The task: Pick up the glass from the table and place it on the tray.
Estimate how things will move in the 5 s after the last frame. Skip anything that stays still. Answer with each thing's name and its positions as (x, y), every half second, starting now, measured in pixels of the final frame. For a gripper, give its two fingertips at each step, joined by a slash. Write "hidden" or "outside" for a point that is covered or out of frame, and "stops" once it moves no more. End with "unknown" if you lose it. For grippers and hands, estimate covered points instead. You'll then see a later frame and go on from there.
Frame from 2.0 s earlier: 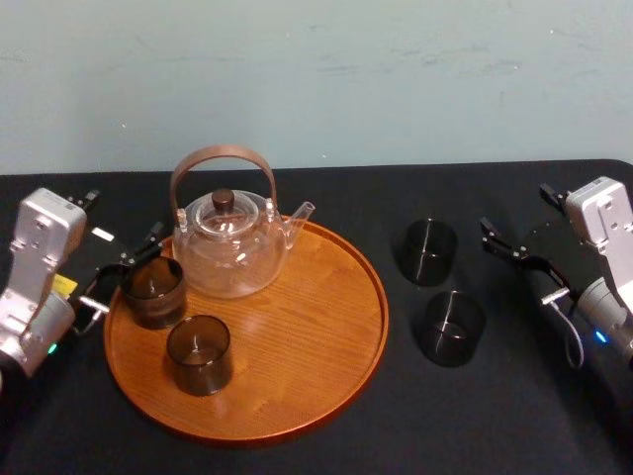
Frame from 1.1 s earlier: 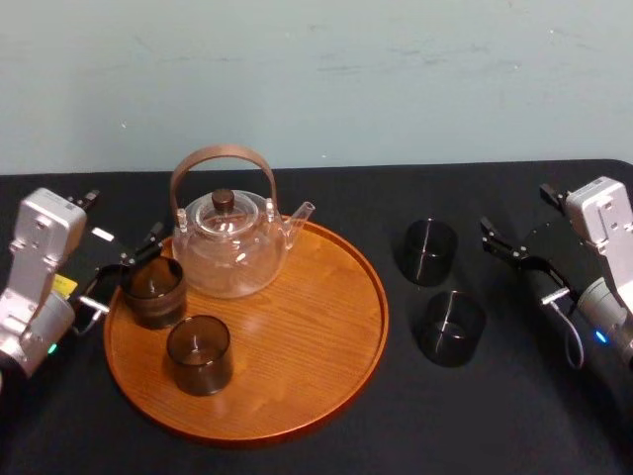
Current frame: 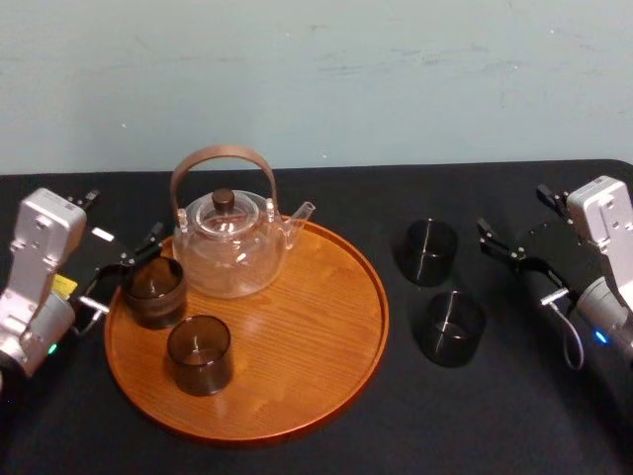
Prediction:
robot's right gripper: (484, 218)/(540, 189) (485, 233)/(541, 201) (479, 263)/(534, 228) (466, 280)/(519, 244) (447, 308)/(497, 272) (443, 322)/(492, 287) (441, 332)/(488, 298) (436, 341)/(483, 308) (433, 341)/(478, 309) (417, 335)/(460, 305) (414, 333)/(455, 304)

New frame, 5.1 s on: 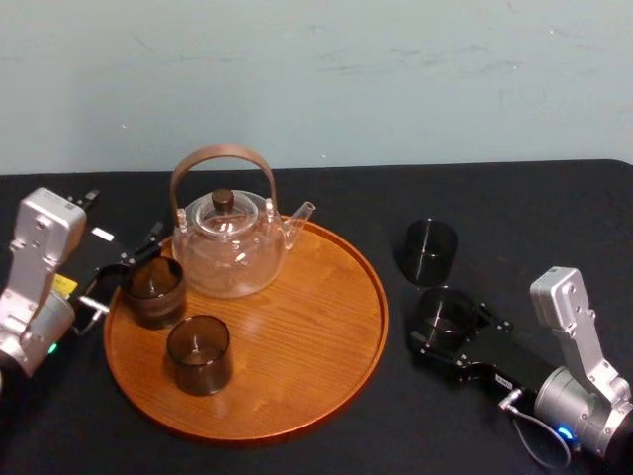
smoky glass cup: (444, 325) (444, 323) (442, 317) (423, 302) (379, 305) (333, 320) (308, 330) (293, 338) (286, 343) stops
robot's right gripper: (415, 332)/(454, 305) (416, 332)/(455, 304) (415, 326)/(454, 298) (395, 311)/(433, 279) (353, 319)/(389, 283) (302, 339)/(336, 299) (278, 351)/(310, 308) (263, 356)/(295, 313) (259, 362)/(290, 320) stops

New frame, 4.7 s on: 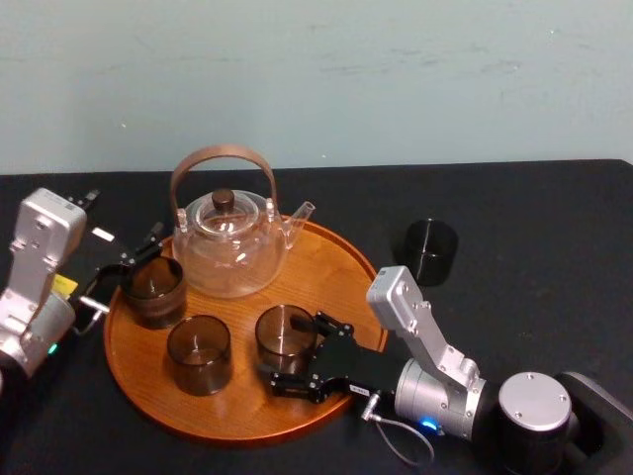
robot's right gripper: (259, 363)/(290, 320) (258, 364)/(293, 318) (269, 334)/(304, 286) (309, 311)/(348, 263) (396, 312)/(440, 272) (459, 282)/(508, 254) (456, 260)/(503, 238) (432, 257)/(476, 234) (420, 254)/(462, 230) (403, 256)/(443, 230) (403, 256)/(443, 230)

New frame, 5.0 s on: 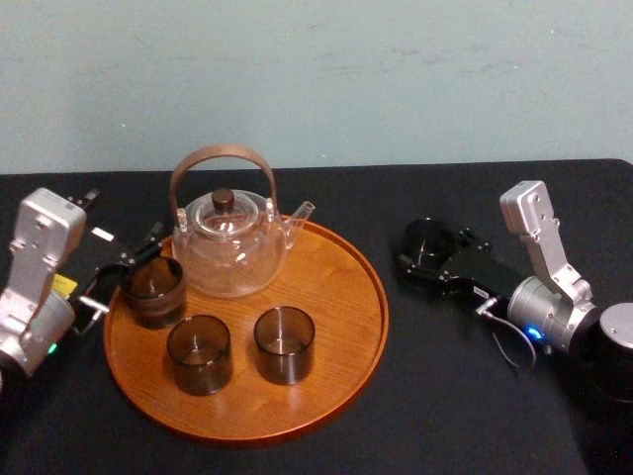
smoky glass cup: (427, 251) (426, 251) (426, 251) (428, 249) (421, 238) (403, 237) (381, 239) (357, 247) (340, 255) (337, 259) (333, 264)
robot's right gripper: (403, 256)/(443, 230) (405, 254)/(441, 231) (405, 254)/(441, 231) (405, 252)/(441, 229) (400, 241)/(436, 215) (379, 241)/(415, 212) (357, 247)/(392, 216) (332, 258)/(365, 225) (315, 266)/(347, 232) (313, 269)/(345, 237) (309, 274)/(341, 241)

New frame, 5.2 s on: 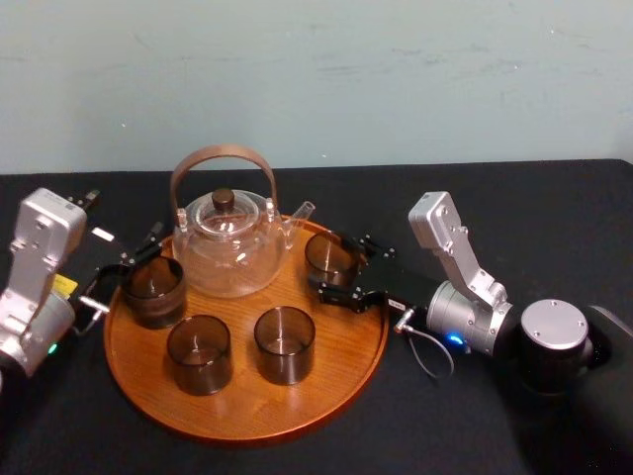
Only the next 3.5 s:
robot's right gripper: (310, 273)/(341, 240) (310, 273)/(342, 240) (309, 275)/(344, 239) (310, 273)/(345, 237) (315, 252)/(351, 212) (342, 230)/(382, 190) (411, 222)/(456, 187) (447, 237)/(494, 207)

